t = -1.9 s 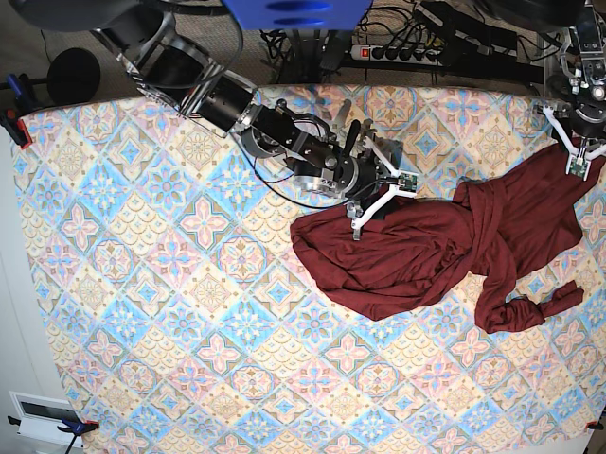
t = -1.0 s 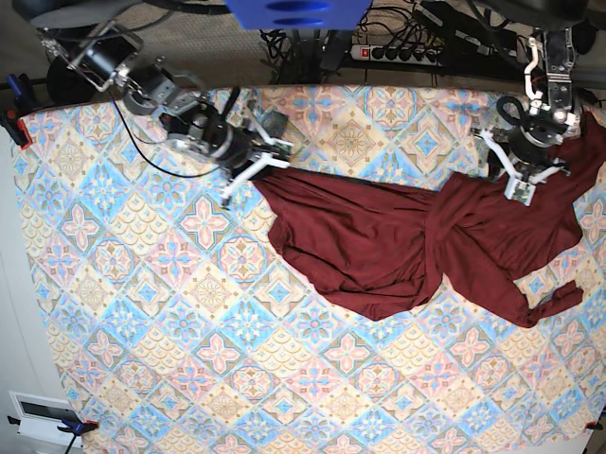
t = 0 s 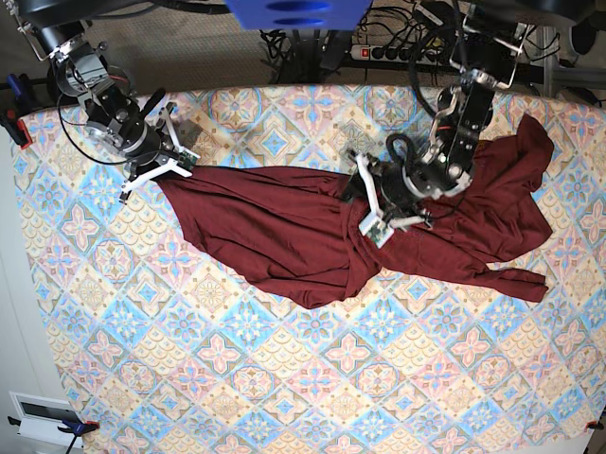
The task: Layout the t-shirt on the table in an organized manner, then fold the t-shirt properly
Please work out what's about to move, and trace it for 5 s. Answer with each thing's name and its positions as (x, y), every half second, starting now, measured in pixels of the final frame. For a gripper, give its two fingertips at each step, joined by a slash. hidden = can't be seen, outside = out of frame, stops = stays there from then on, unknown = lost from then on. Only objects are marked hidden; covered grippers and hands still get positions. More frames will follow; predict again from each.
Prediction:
dark red long-sleeve shirt: (377, 222) (377, 222) (381, 227) (378, 234) (369, 239) stops
robot's left gripper: (363, 219)/(344, 202) (342, 209)/(340, 208) (441, 312)/(439, 311) (512, 397)/(510, 398) (505, 414)/(491, 414) (474, 299)/(459, 294) (538, 235)/(524, 236) (550, 267)/(539, 274) (518, 276)/(499, 292) (504, 276)/(488, 292) (456, 288)/(453, 290)
robot's right gripper: (166, 174)/(165, 176) (166, 175)/(165, 177) (158, 171)/(157, 173) (157, 171)/(156, 173) (158, 171)/(156, 173) (157, 171)/(155, 173) (158, 185)/(157, 187) (158, 185)/(157, 187) (159, 185)/(157, 187) (165, 185)/(164, 187) (170, 190)/(168, 192)

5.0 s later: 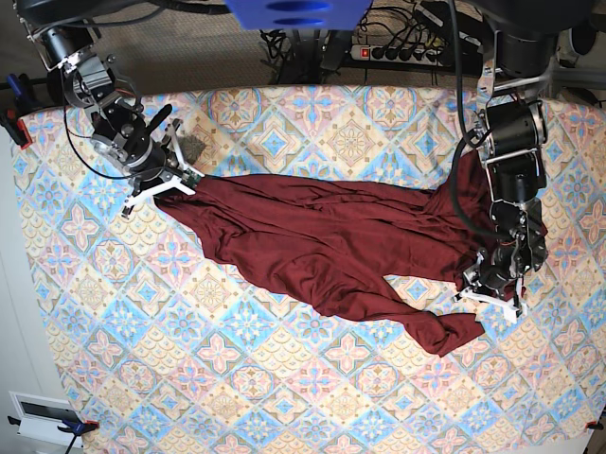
robot's left gripper: (455, 289)/(453, 290) (452, 306)/(452, 306) (428, 224)/(427, 224) (416, 106)/(416, 106) (469, 124)/(467, 123) (524, 174)/(507, 173) (554, 192)/(539, 204) (536, 213)/(523, 225) (492, 261)/(491, 262) (507, 378)/(506, 379) (550, 372)/(549, 373)
robot's right gripper: (170, 190)/(169, 192) (170, 190)/(169, 192) (159, 185)/(158, 186) (159, 185)/(157, 187) (159, 185)/(158, 187) (159, 185)/(158, 187) (158, 187)/(157, 189) (159, 187)/(158, 189) (159, 188)/(158, 189) (153, 191)/(152, 193) (100, 214)/(98, 216)

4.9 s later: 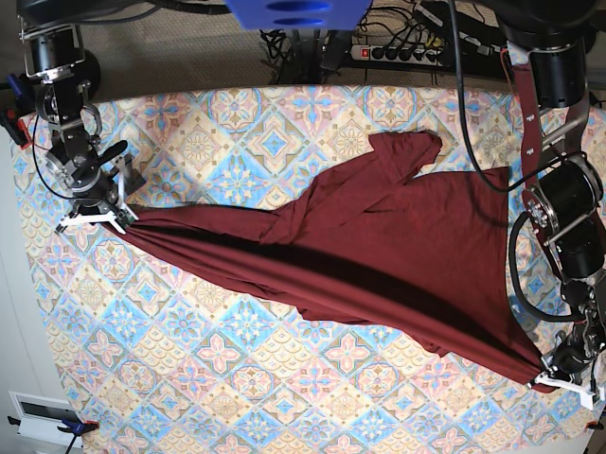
dark red long-sleeve shirt: (374, 249) (350, 246) (347, 246) (346, 246) (346, 246) (354, 242) (360, 239) stops
robot's left gripper: (550, 383)/(549, 383) (527, 340)/(510, 346) (504, 263)/(486, 264) (502, 197)/(486, 199) (481, 193)/(461, 196) (500, 192)/(500, 192) (538, 191)/(535, 191) (509, 193)/(497, 195) (448, 171)/(435, 171) (444, 163)/(431, 163) (444, 165)/(430, 164)
robot's right gripper: (104, 216)/(102, 217) (106, 217)/(103, 220) (127, 231)/(117, 240) (129, 213)/(119, 222) (131, 216)/(120, 224) (134, 214)/(123, 222) (152, 197)/(142, 206) (159, 192)/(140, 208) (166, 261)/(150, 279) (173, 251)/(156, 264) (183, 248)/(165, 261)

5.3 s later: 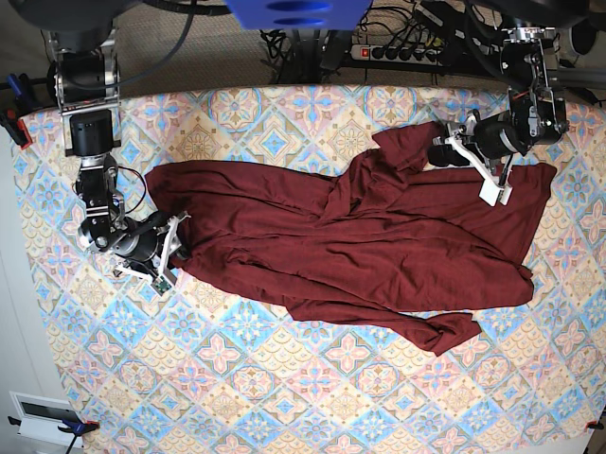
dark red long-sleeve shirt: (358, 239) (351, 240) (341, 246) (331, 253) (321, 260) stops
robot's left gripper: (444, 165)/(430, 164) (444, 163)/(430, 163) (439, 159)/(425, 158) (411, 165)/(397, 163) (376, 161)/(362, 155) (416, 130)/(415, 130) (422, 141)/(419, 139) (446, 137)/(426, 132) (412, 142)/(399, 139) (447, 141)/(446, 141) (452, 146)/(451, 145)
robot's right gripper: (185, 243)/(173, 252) (157, 273)/(156, 274) (110, 312)/(105, 312) (114, 318)/(101, 321) (112, 286)/(99, 290) (112, 252)/(99, 256) (117, 243)/(101, 249) (118, 242)/(102, 248) (119, 242)/(102, 248) (141, 233)/(124, 236) (140, 251)/(116, 253)

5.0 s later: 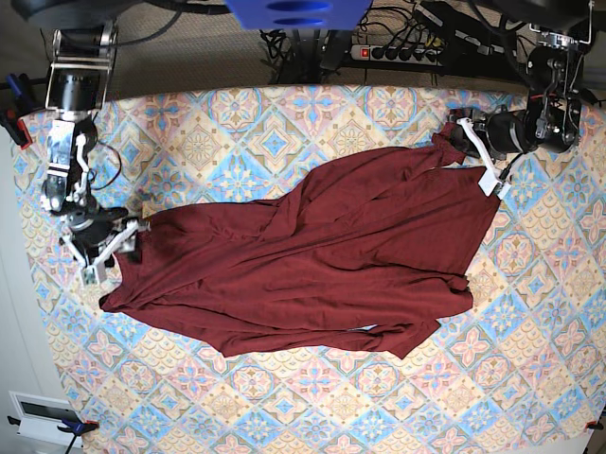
dark red long-sleeve shirt: (320, 257) (320, 257) (320, 257) (320, 257) (320, 257) (316, 256) (302, 251) (290, 244) (282, 236) (282, 246) (282, 246)
robot's left gripper: (453, 146)/(451, 145) (453, 146)/(451, 146) (453, 146)/(451, 146) (453, 145)/(451, 145) (452, 146)/(451, 145) (458, 141)/(457, 140) (484, 122)/(483, 121) (498, 116)/(497, 115) (492, 92)/(491, 91) (485, 188)/(484, 188) (474, 203)/(473, 203)
robot's right gripper: (139, 256)/(116, 259) (142, 243)/(120, 245) (147, 237)/(125, 237) (130, 230)/(108, 227) (140, 232)/(122, 229) (119, 229)/(118, 229) (116, 199)/(115, 199) (97, 183)/(96, 183) (89, 161)/(88, 161) stops

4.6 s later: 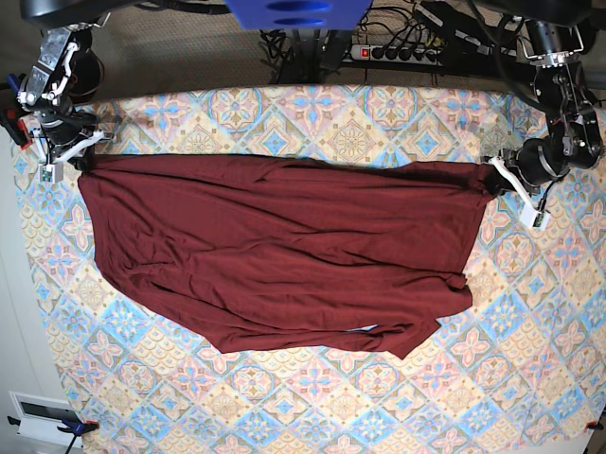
dark red long-sleeve shirt: (282, 246) (282, 246) (282, 246) (282, 246) (282, 246) (288, 239) (298, 226) (303, 222) (303, 227) (303, 232) (304, 235)
robot's left gripper: (487, 192)/(486, 191) (469, 201)/(468, 200) (495, 185)/(476, 182) (479, 187)/(460, 185) (468, 184)/(450, 182) (471, 181)/(469, 181) (519, 150)/(518, 149) (540, 139)/(538, 139) (495, 180)/(493, 180) (491, 211)/(490, 212) (520, 180)/(518, 181)
robot's right gripper: (89, 164)/(89, 164) (90, 164)/(89, 164) (90, 164)/(90, 164) (99, 164)/(98, 164) (99, 164)/(98, 164) (99, 162)/(98, 162) (102, 163)/(101, 163) (107, 122)/(106, 123) (98, 145)/(97, 145) (94, 171)/(93, 171) (95, 173)/(94, 173)

